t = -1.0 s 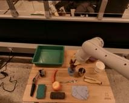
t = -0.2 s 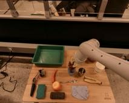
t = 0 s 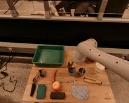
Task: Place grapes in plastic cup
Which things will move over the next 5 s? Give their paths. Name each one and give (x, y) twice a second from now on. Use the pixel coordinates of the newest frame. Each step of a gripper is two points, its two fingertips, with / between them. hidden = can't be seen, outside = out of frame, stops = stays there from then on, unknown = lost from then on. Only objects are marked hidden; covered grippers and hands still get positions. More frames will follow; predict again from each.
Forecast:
dark red grapes: (71, 67) (70, 68) (70, 68) (73, 69) (71, 70) stops
robot's right gripper: (71, 64)/(71, 63) (70, 65)/(70, 64) (71, 65)/(71, 65) (75, 66)/(74, 66) (73, 68)/(72, 67) (69, 69)/(68, 68) (70, 68)/(70, 67) (72, 67)/(71, 67) (72, 67)/(72, 66) (75, 71)/(69, 63) (77, 72)/(68, 61)

